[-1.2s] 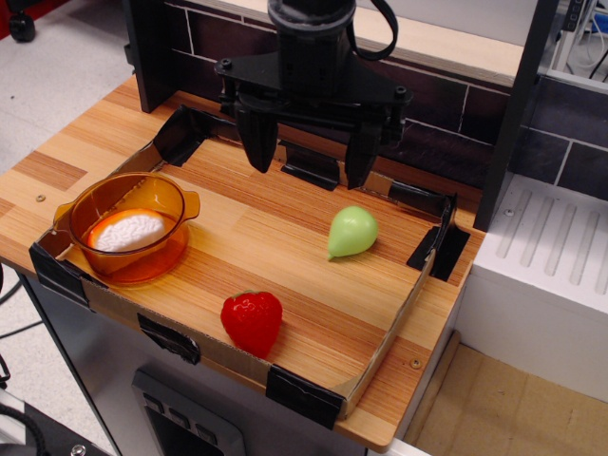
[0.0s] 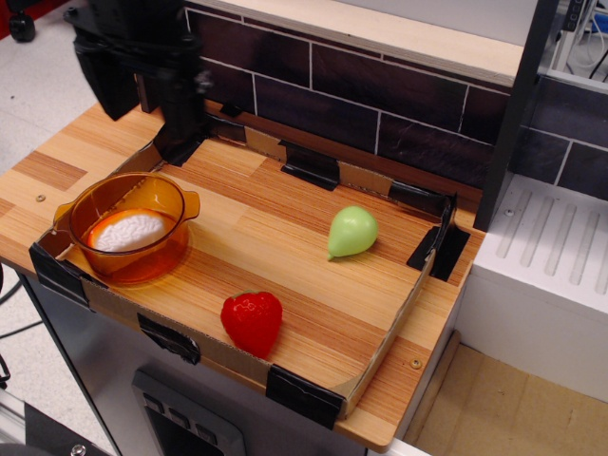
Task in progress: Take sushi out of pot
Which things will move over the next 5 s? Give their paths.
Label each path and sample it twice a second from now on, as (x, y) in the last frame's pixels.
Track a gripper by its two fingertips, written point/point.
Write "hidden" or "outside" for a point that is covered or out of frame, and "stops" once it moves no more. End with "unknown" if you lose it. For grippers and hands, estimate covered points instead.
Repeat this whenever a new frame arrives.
orange and white salmon sushi: (128, 232) (128, 232) (128, 232) (128, 232) (128, 232) (125, 230) (123, 228) (143, 149) (210, 118) (255, 187) (267, 223)
black robot gripper: (116, 119)/(184, 142) (87, 138)/(136, 161) (81, 171)/(123, 199) (88, 195)/(132, 225) (102, 213)/(146, 245) (102, 212)/(142, 240) (102, 211)/(139, 236) (119, 135)/(163, 152) (182, 117)/(236, 122) (225, 191)/(282, 191) (237, 227)/(294, 227)

